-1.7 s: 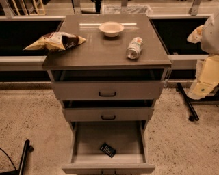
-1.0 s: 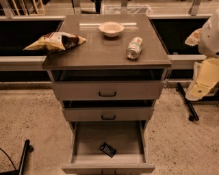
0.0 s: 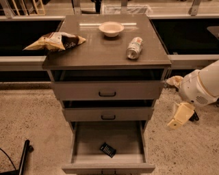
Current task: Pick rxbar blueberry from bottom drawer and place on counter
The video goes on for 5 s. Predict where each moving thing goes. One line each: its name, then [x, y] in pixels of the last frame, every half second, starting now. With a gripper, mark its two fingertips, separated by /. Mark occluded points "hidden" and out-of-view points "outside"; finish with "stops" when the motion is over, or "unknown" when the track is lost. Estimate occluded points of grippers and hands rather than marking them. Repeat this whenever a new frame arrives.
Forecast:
robot gripper: [167, 81]/[168, 126] [155, 88]/[153, 130] [144, 94]/[138, 134] [138, 97]/[128, 134] [137, 95]/[127, 131] [131, 99]/[122, 135] [120, 109]/[114, 145] [117, 113]/[112, 147] [117, 116]/[112, 149] [116, 119]/[112, 150] [115, 125]/[112, 152]

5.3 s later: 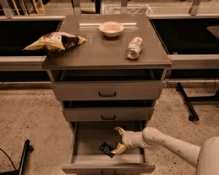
robot gripper: [115, 128]/[112, 152] [113, 133]/[110, 156] [112, 136]/[109, 158] [111, 138]/[107, 155] [109, 140]/[105, 157] [107, 143]/[104, 160] [106, 145]/[104, 161] [109, 144]/[105, 160] [110, 146]/[106, 158] [109, 147]/[107, 156] [108, 149]/[106, 153]

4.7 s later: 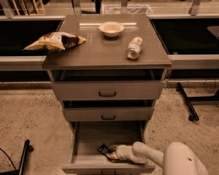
dark blue snack bar: [106, 152] [105, 152] [104, 151] [103, 147] [104, 142] [104, 136] [105, 130] [105, 124] [106, 117] [107, 108] [108, 98]
robot gripper: [109, 148]/[107, 155] [107, 149]/[106, 152] [106, 147]/[106, 149] [105, 143]/[106, 145] [106, 138]/[106, 140] [107, 133]/[107, 135] [108, 127]/[108, 129] [109, 122]/[109, 123] [110, 114]/[110, 115] [111, 104]/[111, 105] [112, 94]/[112, 96]

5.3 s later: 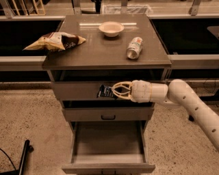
dark blue snack bar: [108, 92] [107, 82] [107, 71] [105, 63] [105, 53] [107, 42] [107, 32] [98, 36] [86, 52] stops
robot gripper: [112, 88]/[112, 89] [111, 77]/[111, 79] [109, 66]/[110, 68] [108, 58]/[108, 60] [109, 48]/[109, 50] [111, 36]/[111, 39] [111, 26]/[111, 29] [101, 30]/[101, 33] [88, 46]/[88, 49] stops

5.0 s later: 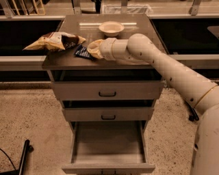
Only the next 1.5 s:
robot gripper: [88, 47]/[87, 50] [94, 41]/[88, 55] [101, 35]/[89, 60] [106, 30]/[89, 63]

